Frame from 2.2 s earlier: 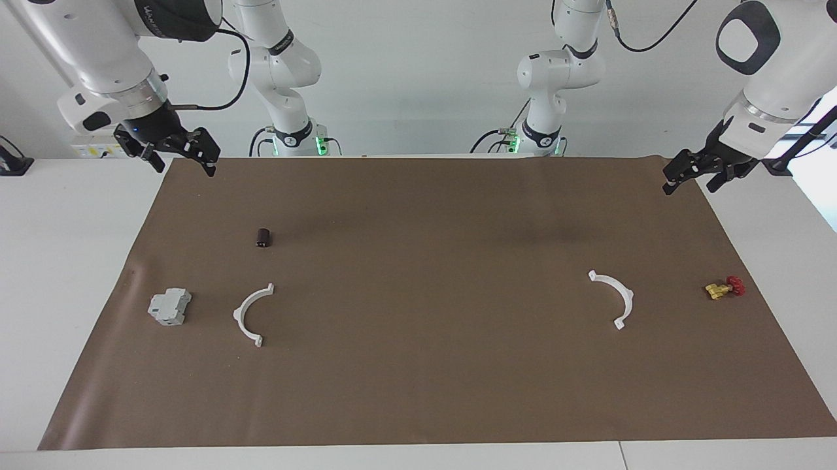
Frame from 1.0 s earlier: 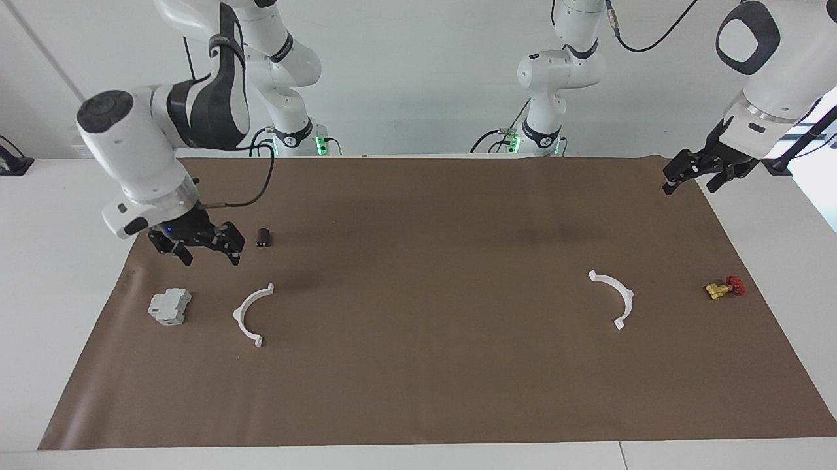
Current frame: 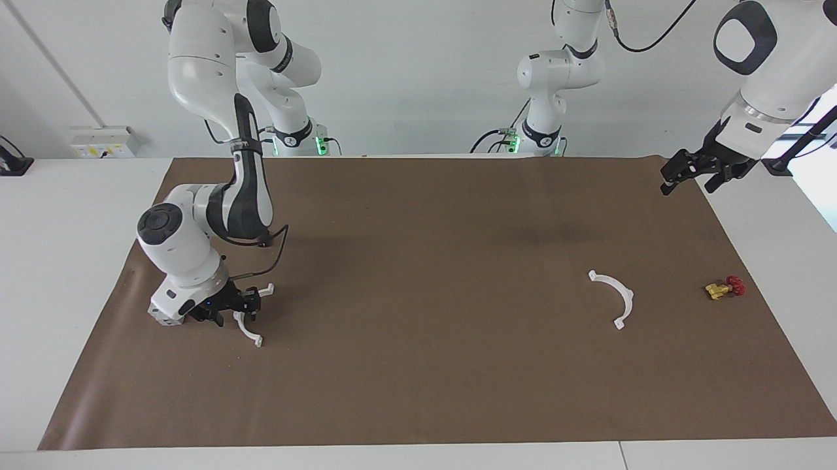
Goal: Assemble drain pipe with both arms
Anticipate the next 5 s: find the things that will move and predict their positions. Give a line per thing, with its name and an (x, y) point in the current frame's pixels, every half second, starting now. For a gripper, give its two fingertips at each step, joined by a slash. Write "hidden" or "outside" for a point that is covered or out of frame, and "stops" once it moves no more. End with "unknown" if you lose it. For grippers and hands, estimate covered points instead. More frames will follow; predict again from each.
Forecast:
white half-ring pipe clamp: (252, 315) (252, 315) (252, 315) (253, 314) (255, 310) (293, 300) (379, 294) (422, 292) stops
white half-ring pipe clamp: (615, 299) (615, 299) (615, 299) (615, 299) (615, 299) (613, 298) (618, 298) (632, 298) (614, 298) (555, 297) (496, 299)
robot's left gripper: (668, 191)/(710, 189) (670, 194)/(711, 191) (652, 238)/(691, 235) (629, 284)/(665, 281) (615, 296)/(642, 292) (622, 297)/(629, 296) (628, 297)/(635, 296) (645, 297)/(652, 295) (638, 298)/(646, 297) (571, 298)/(579, 297) (499, 300)/(507, 298)
robot's right gripper: (221, 323)/(251, 318) (224, 322)/(249, 318) (224, 321)/(246, 317) (229, 320)/(246, 317) (239, 318)/(247, 316) (287, 303)/(297, 301) (412, 289)/(421, 289) (402, 299)/(410, 299) (406, 301)/(414, 300) (390, 303)/(417, 299) (280, 274)/(324, 271)

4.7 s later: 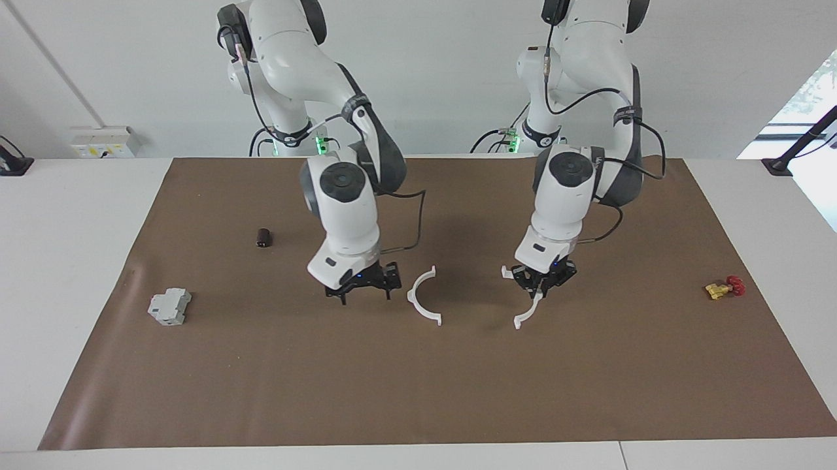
white half-ring pipe clamp: (526, 296) (483, 300) (468, 300) (452, 295) stops
robot's left gripper: (536, 296)/(544, 296) (485, 301)/(493, 299) (468, 298)/(476, 296) (461, 295)/(469, 294) (461, 295)/(469, 294) (461, 295)/(468, 294) (454, 292)/(470, 290) (443, 290)/(478, 286) (452, 297)/(487, 290) (489, 302)/(525, 293) (579, 282)/(617, 276)
robot's right gripper: (351, 302)/(391, 298) (246, 243)/(293, 239) (185, 204)/(234, 199) (192, 196)/(239, 191) (174, 173)/(223, 170) (182, 174)/(231, 170) (184, 175)/(233, 170) (185, 175)/(234, 171) (185, 175)/(234, 171) (179, 175)/(228, 171) (171, 175)/(220, 172)

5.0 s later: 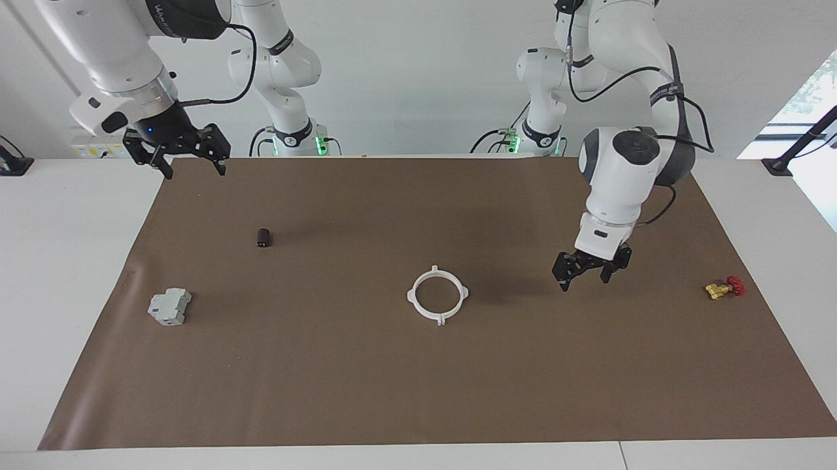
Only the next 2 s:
robot's left gripper: (576, 284)/(613, 277) (627, 251)/(667, 247) (671, 209)/(712, 206) (677, 199)/(719, 196) (670, 197)/(711, 194)

